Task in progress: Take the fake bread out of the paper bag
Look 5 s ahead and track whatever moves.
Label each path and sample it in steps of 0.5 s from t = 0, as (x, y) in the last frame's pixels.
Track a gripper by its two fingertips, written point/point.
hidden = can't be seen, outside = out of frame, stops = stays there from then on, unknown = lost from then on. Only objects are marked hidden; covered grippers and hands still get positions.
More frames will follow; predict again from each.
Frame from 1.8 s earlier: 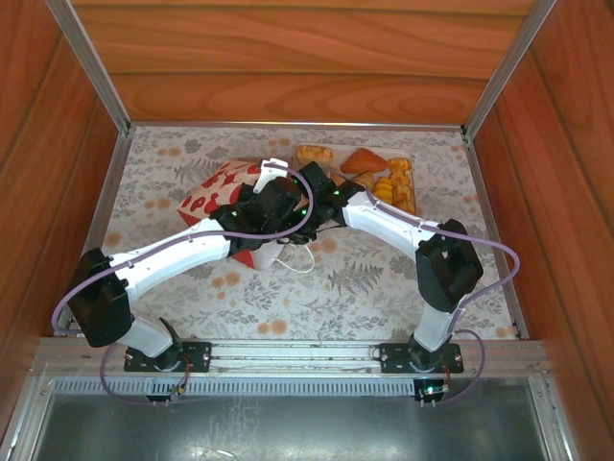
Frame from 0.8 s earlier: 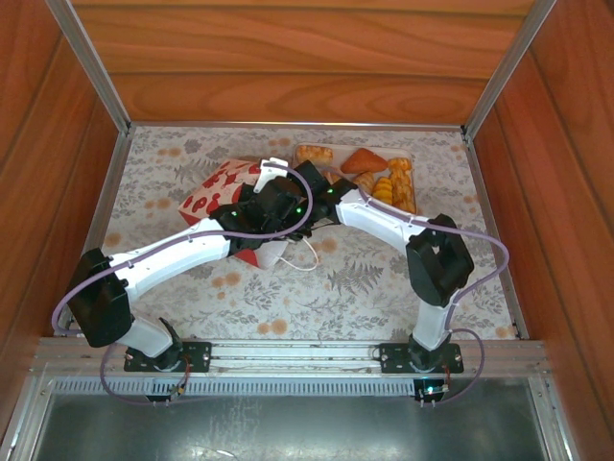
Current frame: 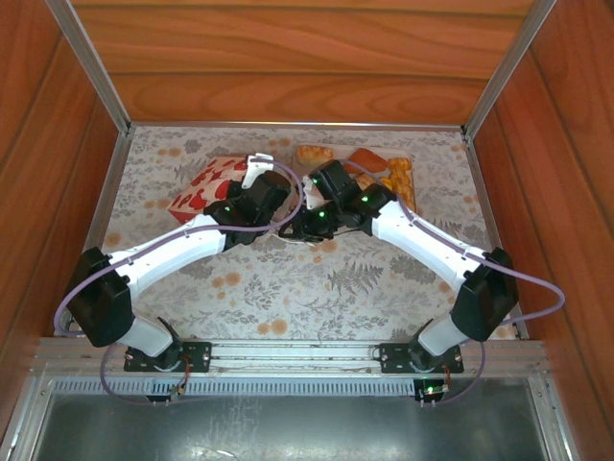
red and white paper bag: (233, 198) (225, 200) (218, 202) stops
long baguette bread: hidden hidden hidden (312, 174) (308, 179) (299, 182) (300, 182) (304, 182) (308, 189) stops
metal tongs with white tips: (285, 221) (301, 221) (317, 221) (333, 214) (325, 210) (319, 205) (320, 204) (322, 205) (324, 211) stops
robot's left gripper: (246, 176)/(246, 176) (238, 175)/(238, 175) (233, 173)/(233, 173) (231, 173)/(231, 173) (225, 169)/(225, 169) stops
robot's right gripper: (281, 234)/(289, 236) (294, 237)/(302, 238) (315, 238)/(323, 239) (334, 226)/(343, 228) (323, 218)/(331, 221) (314, 211)/(321, 215) (317, 208)/(323, 213) (320, 210)/(326, 215) (322, 216)/(328, 221) (322, 216)/(328, 221) (322, 216)/(332, 224)

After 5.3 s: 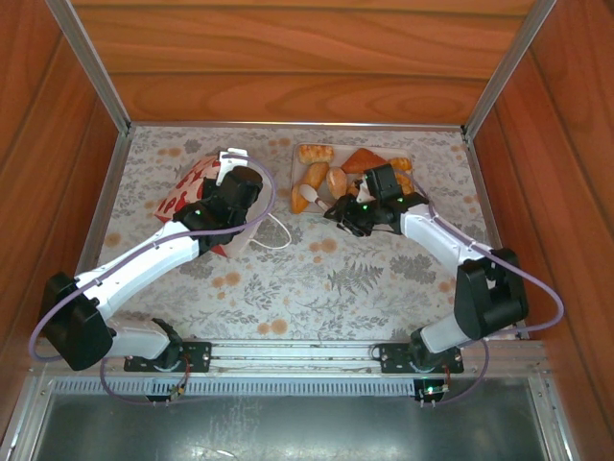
red and white paper bag: (217, 202) (217, 203) (217, 202) (217, 202) (217, 203) (218, 208) (220, 212) stops
metal tongs with white tips: (327, 208) (324, 214) (322, 216) (320, 217) (318, 215) (314, 215) (303, 221) (284, 220) (269, 219) (265, 215) (258, 214)
robot's left gripper: (223, 172)/(223, 172) (223, 171)/(223, 171) (222, 172)/(222, 172) (221, 171)/(221, 171) (221, 172)/(221, 172) (231, 176)/(231, 176) (239, 181)/(239, 181) stops
robot's right gripper: (325, 216)/(337, 225) (320, 222)/(330, 226) (311, 225)/(318, 227) (311, 226)/(318, 228) (311, 226)/(318, 228) (314, 219)/(322, 221) (300, 238)/(308, 240) (269, 237)/(282, 239) (254, 231)/(267, 232) (249, 225)/(261, 226) (244, 226)/(256, 227)

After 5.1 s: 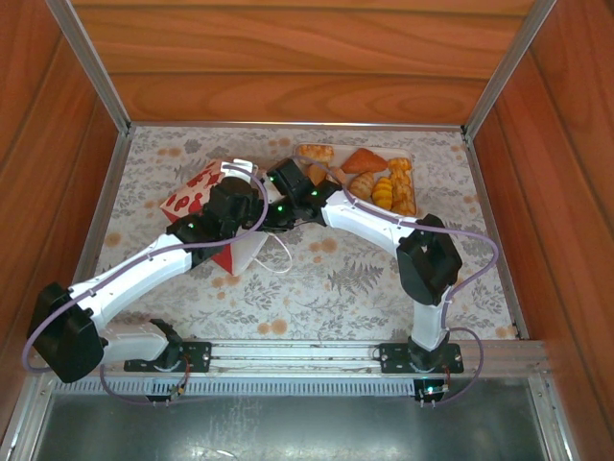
red and white paper bag: (223, 212) (225, 208) (228, 204) (228, 203) (226, 202) (225, 201) (218, 199) (218, 192) (218, 188) (217, 190) (224, 188)
plump oval bread loaf: hidden hidden hidden hidden hidden hidden hidden (233, 185) (259, 171) (299, 142) (343, 152)
metal tongs with white tips: (256, 214) (251, 216) (245, 218) (243, 216) (241, 214) (240, 212) (249, 210) (266, 206) (294, 198) (331, 181) (362, 188)
robot's left gripper: (242, 182)/(242, 182) (240, 180)/(240, 180) (240, 178)/(240, 178) (240, 179)/(240, 179) (238, 178)/(238, 178) (232, 175)/(232, 175) (225, 170)/(225, 170) (222, 161)/(222, 161) (210, 150)/(210, 150) (209, 154)/(209, 154) (212, 144)/(212, 144)
robot's right gripper: (243, 226)/(256, 228) (238, 233)/(251, 233) (238, 231)/(254, 231) (231, 222)/(247, 222) (230, 221)/(244, 221) (240, 222)/(247, 222) (252, 222)/(261, 222) (268, 218)/(277, 217) (301, 211)/(310, 211) (334, 193)/(344, 193) (368, 203)/(378, 207)

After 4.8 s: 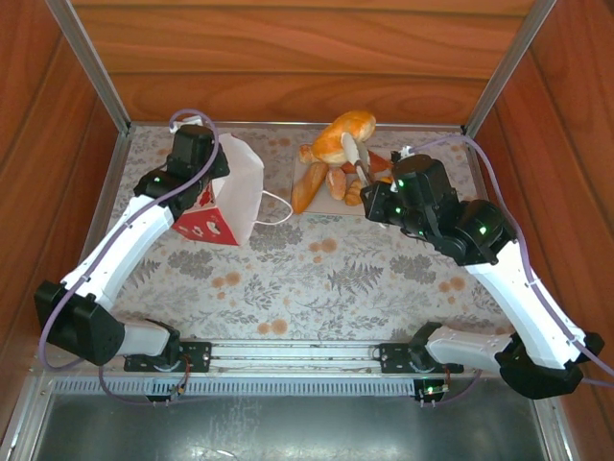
red and white paper bag: (220, 191) (231, 184) (240, 174) (235, 179) (232, 181) stops
plump oval bread loaf: (343, 137) (343, 173) (342, 196) (341, 194) (338, 195) stops
metal tongs with white tips: (364, 179) (360, 203) (356, 216) (355, 213) (352, 213) (348, 213) (345, 210) (342, 208) (343, 209) (344, 210) (319, 240)
robot's left gripper: (211, 152)/(211, 152) (207, 142)/(207, 142) (204, 149)/(204, 149) (198, 154)/(199, 154) (198, 154)/(198, 154) (197, 154)/(197, 154) stops
robot's right gripper: (364, 192)/(373, 194) (365, 220)/(374, 224) (350, 224)/(358, 229) (349, 219)/(356, 224) (343, 216)/(349, 222) (336, 216)/(344, 223) (333, 214)/(347, 226) (335, 211)/(350, 224) (336, 211)/(350, 224) (339, 212)/(354, 225) (348, 216)/(357, 225)

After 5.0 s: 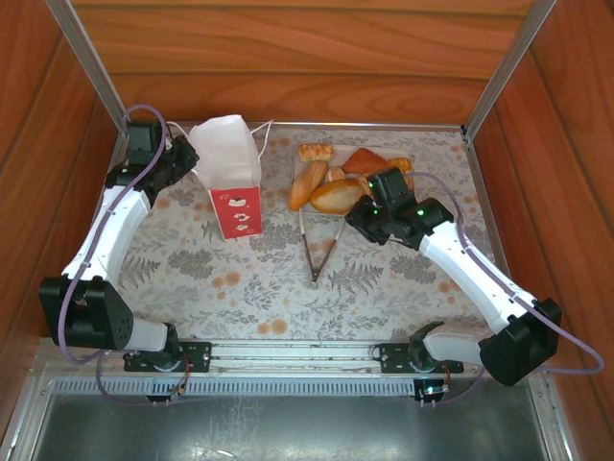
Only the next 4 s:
robot's left gripper: (193, 152)/(193, 152) (186, 155)/(200, 143) (157, 149)/(184, 127) (108, 206)/(142, 182) (132, 217)/(168, 204) (144, 217)/(179, 209) (151, 211)/(185, 205) stops
robot's right gripper: (348, 216)/(357, 225) (350, 237)/(363, 246) (372, 224)/(406, 241) (400, 220)/(437, 235) (394, 219)/(431, 224) (396, 209)/(432, 214) (394, 209)/(428, 212) (393, 208)/(425, 210) (394, 201)/(426, 204)

